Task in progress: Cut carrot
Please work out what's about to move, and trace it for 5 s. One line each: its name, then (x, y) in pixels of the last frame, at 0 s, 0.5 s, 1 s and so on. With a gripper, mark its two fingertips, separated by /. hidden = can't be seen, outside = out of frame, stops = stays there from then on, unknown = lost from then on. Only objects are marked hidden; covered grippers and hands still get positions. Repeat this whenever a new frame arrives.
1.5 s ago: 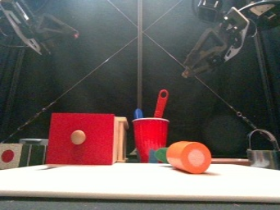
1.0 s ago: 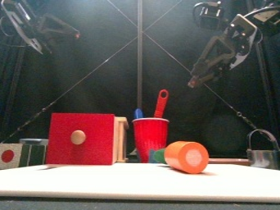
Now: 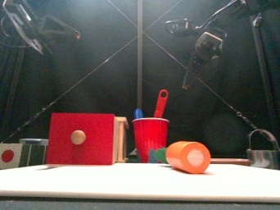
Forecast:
red plastic knife: (156, 126) (156, 126) (156, 126) (156, 126) (156, 126) (157, 122) (161, 104) (165, 76) (161, 69) (158, 64) (163, 70)
robot's left gripper: (75, 33)/(75, 33) (75, 33)/(75, 33) (74, 39)/(74, 38) (74, 40)/(74, 40) (74, 43)/(74, 43) (74, 43)/(74, 43) (74, 44)/(74, 44) (75, 45)/(75, 44) (92, 58)/(91, 55) (120, 68)/(116, 54) (131, 62)/(129, 51)
robot's right gripper: (185, 80)/(184, 83) (164, 93)/(163, 96) (158, 103)/(158, 105) (160, 104)/(160, 105) (158, 101)/(158, 103) (160, 102)/(160, 103) (166, 76)/(166, 78) (183, 52)/(182, 53) (188, 46)/(187, 48) (187, 40)/(186, 42) (193, 46)/(192, 48)

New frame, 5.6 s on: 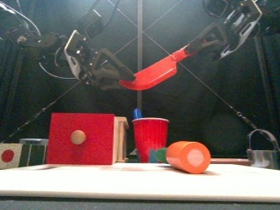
red plastic knife: (162, 69) (169, 75) (178, 87) (192, 110) (198, 120) (198, 124) (197, 125) (197, 122) (198, 127) (198, 133) (201, 138)
robot's left gripper: (132, 82)/(132, 73) (131, 81)/(131, 77) (135, 83)/(132, 77) (152, 105)/(151, 102) (153, 118)/(153, 116) (155, 118)/(155, 115) (155, 118)/(154, 116) (155, 115)/(155, 113) (154, 118)/(154, 116) (152, 124)/(151, 124) (152, 128)/(149, 129)
robot's right gripper: (191, 43)/(190, 45) (192, 43)/(191, 45) (213, 72)/(211, 74) (234, 100)/(232, 101) (236, 110)/(233, 111) (236, 111)/(233, 112) (234, 109)/(232, 110) (233, 104)/(230, 105) (236, 116)/(234, 117) (241, 124)/(238, 125) (251, 131)/(247, 132)

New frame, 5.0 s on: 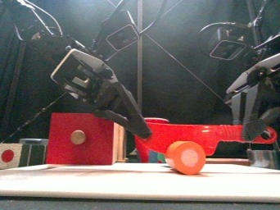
red plastic knife: (201, 138) (203, 143) (203, 143) (199, 151) (199, 151) (197, 143) (195, 107) (192, 77) (201, 71) (229, 96) (246, 128)
orange toy carrot: (182, 157) (182, 157) (181, 157) (194, 157) (190, 157) (181, 157) (186, 157) (186, 157) (186, 157) (189, 157) (186, 157)
robot's left gripper: (152, 128)/(149, 129) (150, 132)/(147, 133) (150, 135)/(146, 136) (144, 146)/(139, 148) (144, 145)/(139, 148) (145, 136)/(140, 137) (151, 101)/(147, 100) (152, 67)/(150, 63) (151, 59)/(148, 48) (145, 61)/(142, 48) (136, 67)/(131, 56)
robot's right gripper: (251, 131)/(247, 132) (253, 142)/(250, 143) (253, 142)/(250, 143) (249, 143)/(247, 143) (249, 143)/(247, 144) (244, 129)/(242, 129) (242, 98)/(239, 99) (230, 61)/(228, 62) (234, 62)/(232, 63) (263, 73)/(263, 75) (275, 107)/(276, 108)

